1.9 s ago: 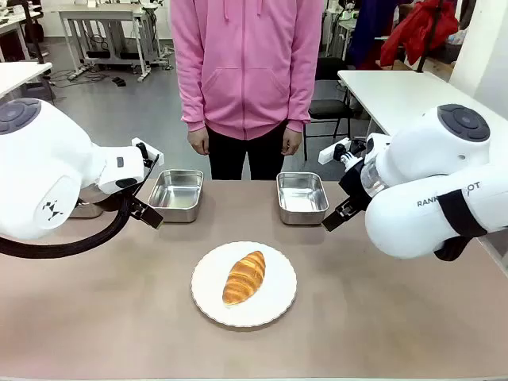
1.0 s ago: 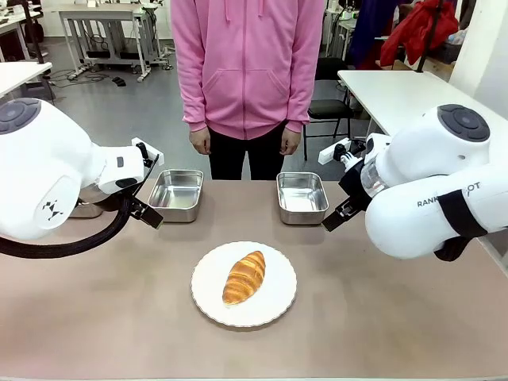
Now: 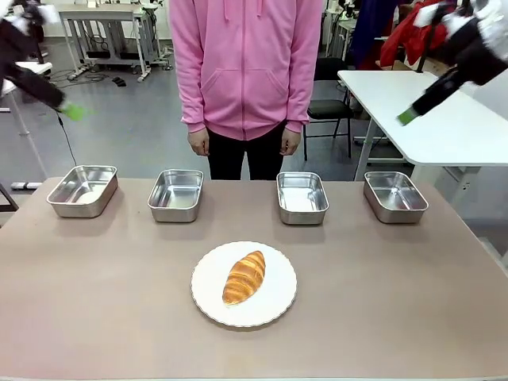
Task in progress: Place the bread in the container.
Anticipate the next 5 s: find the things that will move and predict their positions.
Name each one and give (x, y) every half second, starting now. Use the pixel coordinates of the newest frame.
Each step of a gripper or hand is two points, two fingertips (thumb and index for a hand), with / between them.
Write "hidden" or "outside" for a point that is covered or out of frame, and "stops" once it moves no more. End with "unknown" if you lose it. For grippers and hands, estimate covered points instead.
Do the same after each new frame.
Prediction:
robot's left gripper: (82, 122)/(68, 112) (22, 129)/(24, 119) (21, 130)/(22, 120) outside outside outside outside stops
robot's right gripper: (421, 107)/(402, 121) (452, 108)/(441, 115) (450, 110)/(438, 117) (476, 80)/(463, 84) (479, 79)/(468, 80) (481, 79)/(470, 79) stops

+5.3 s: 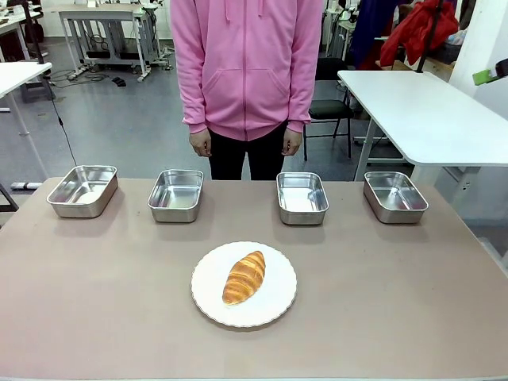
hand on the left: (210, 154)/(206, 156) (210, 154)/(206, 156) (210, 154)/(206, 156) (210, 154)/(206, 156) (211, 152)/(208, 154) (224, 152)/(221, 154) (223, 152)/(219, 154) (217, 152)/(214, 155) (206, 155)/(203, 157) stops
hand on the right: (284, 153)/(288, 156) (283, 153)/(287, 156) (283, 153)/(287, 156) (290, 156)/(296, 164) (290, 159)/(300, 169) stops
robot's right gripper: (485, 80)/(474, 79) (485, 80)/(474, 79) (485, 80)/(474, 79) (485, 80)/(474, 79) (485, 80)/(474, 79) (485, 80)/(474, 79) (485, 80)/(474, 79) (471, 77)/(459, 76) (390, 79)/(363, 73) (344, 141)/(307, 132) (338, 151)/(302, 140)

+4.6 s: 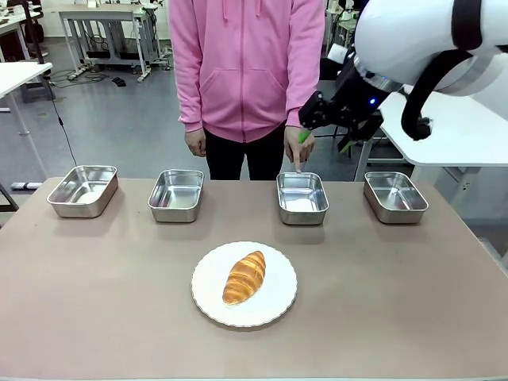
robot's right gripper: (336, 152)/(300, 140) (340, 150)/(303, 140) (305, 181)/(266, 170) (273, 233)/(232, 221) (263, 272)/(223, 258) (261, 276)/(221, 262) (261, 283)/(222, 268) (267, 291)/(228, 277) (266, 288)/(229, 274) (256, 287)/(234, 278) (256, 286)/(235, 277)

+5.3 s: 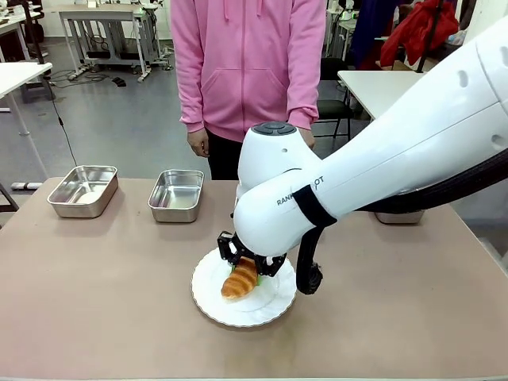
golden croissant: (241, 276) (280, 216) (308, 180) (311, 184) (304, 192) (302, 195) (299, 198) stops
hand on the right: (291, 161)/(298, 172) (290, 161)/(298, 172) (290, 160)/(298, 172) (289, 159)/(298, 171) (289, 158)/(298, 169) (288, 156)/(297, 165) (288, 155)/(296, 162) (286, 154)/(293, 159) (283, 152)/(289, 156) stops
robot's right gripper: (256, 284)/(235, 275) (290, 218)/(268, 211) (318, 180)/(298, 175) (314, 190)/(296, 187) (314, 191)/(289, 189) (317, 185)/(288, 184) (317, 184)/(287, 183) (316, 185)/(287, 184) (318, 182)/(288, 181) (349, 181)/(312, 181) (370, 214)/(329, 215)

